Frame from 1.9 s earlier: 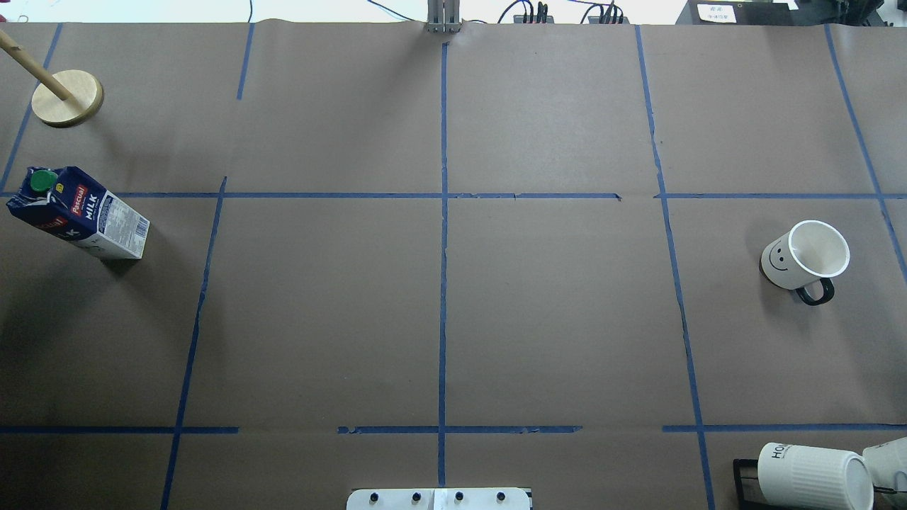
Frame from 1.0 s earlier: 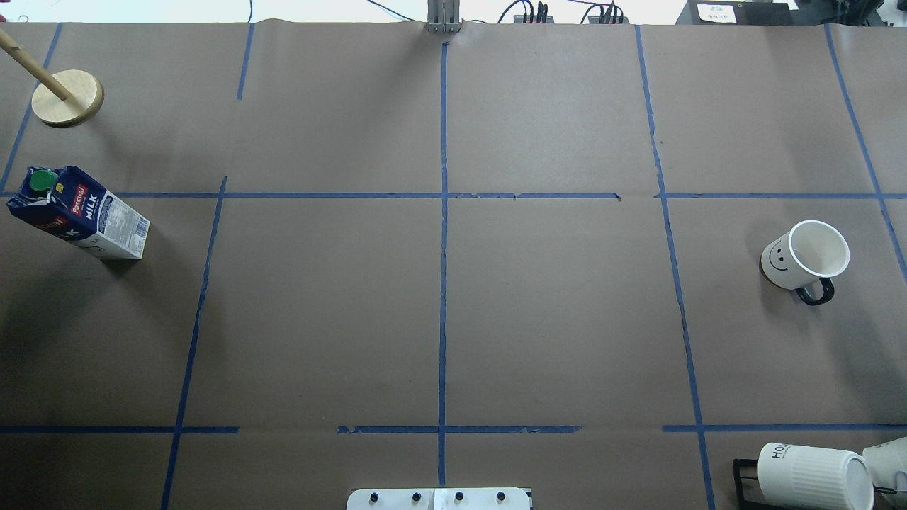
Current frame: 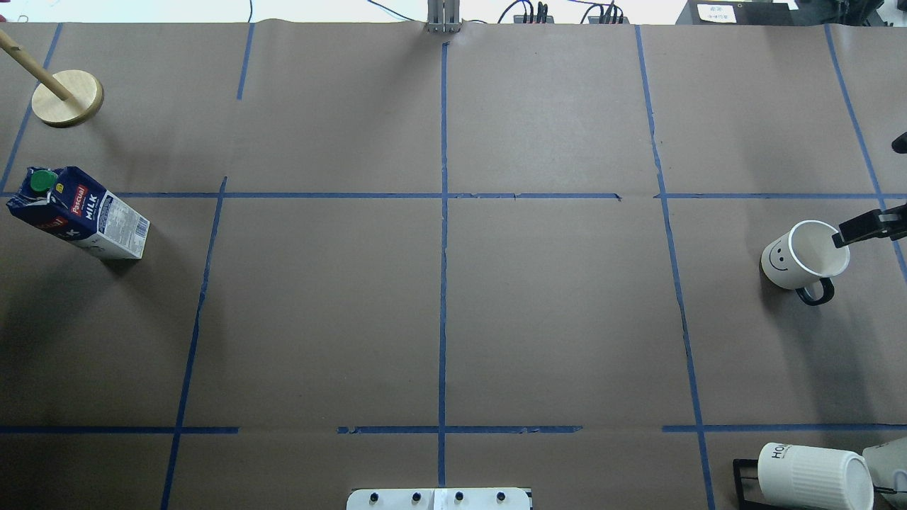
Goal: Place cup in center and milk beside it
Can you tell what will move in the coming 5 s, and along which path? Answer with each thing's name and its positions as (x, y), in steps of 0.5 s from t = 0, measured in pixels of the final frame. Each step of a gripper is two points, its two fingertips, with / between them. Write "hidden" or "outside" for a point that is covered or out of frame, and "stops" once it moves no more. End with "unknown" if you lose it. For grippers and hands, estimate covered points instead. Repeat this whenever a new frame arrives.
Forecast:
white mug with black handle: (804, 259) (803, 259) (798, 258) (755, 231) (591, 207) (496, 206) (478, 217) stops
robot's right gripper: (824, 247)/(874, 239) (807, 255)/(851, 246) (802, 257)/(818, 253) (752, 221)/(754, 221) (602, 204)/(604, 205) (506, 213)/(509, 213) (498, 227)/(502, 229) (471, 214)/(503, 224) (480, 169)/(534, 184) (612, 123)/(672, 127) (822, 140)/(878, 127)

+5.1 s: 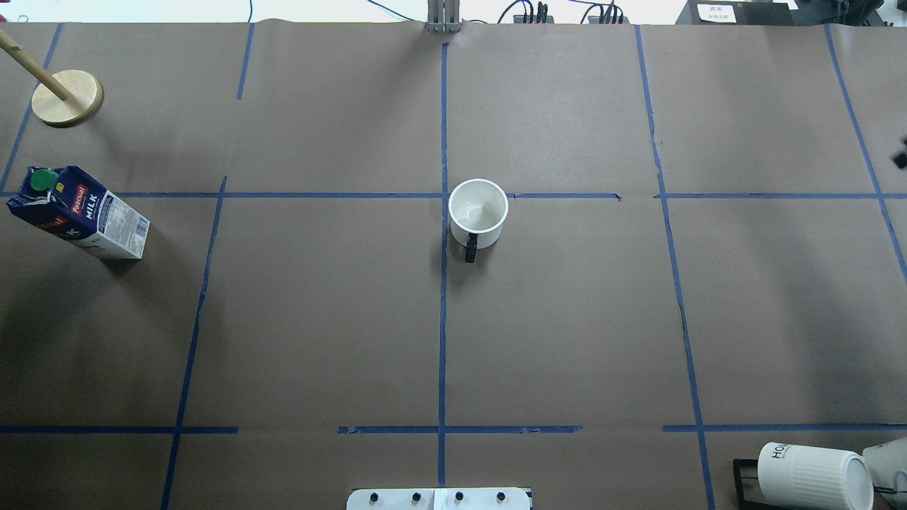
blue and white milk carton: (81, 213) (81, 213) (81, 213) (81, 212) (84, 211) (86, 210) (159, 202) (261, 192) (330, 191) (365, 200) (399, 209)
robot's left gripper: outside outside outside/(5, 131) outside/(50, 168) (10, 189)/(70, 192) (35, 195)/(72, 198) (85, 154)/(113, 156) (267, 162)/(295, 161) (376, 175)/(402, 175) (385, 187)/(415, 188) (359, 153)/(418, 156)
robot's right gripper: (882, 160)/outside outside stops

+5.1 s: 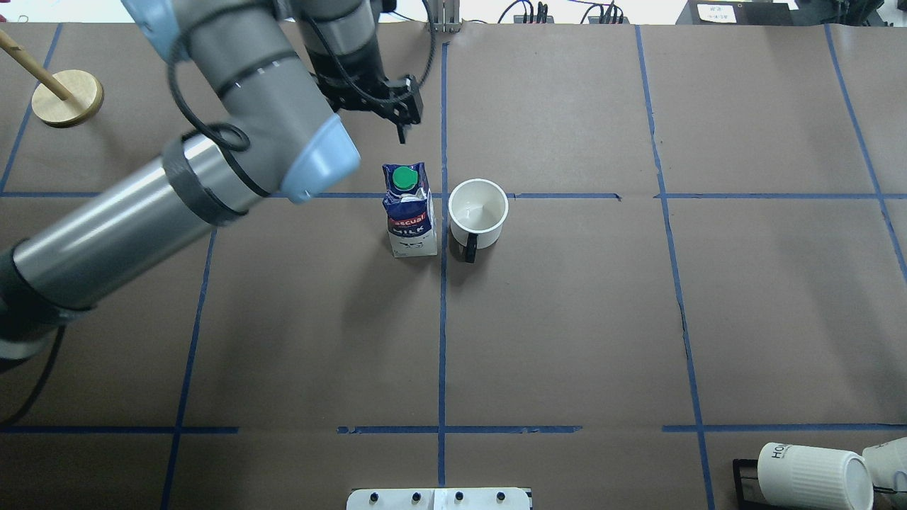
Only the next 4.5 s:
robot's left gripper: (339, 135)/(401, 139) (180, 94)/(241, 108) outside outside outside outside stops

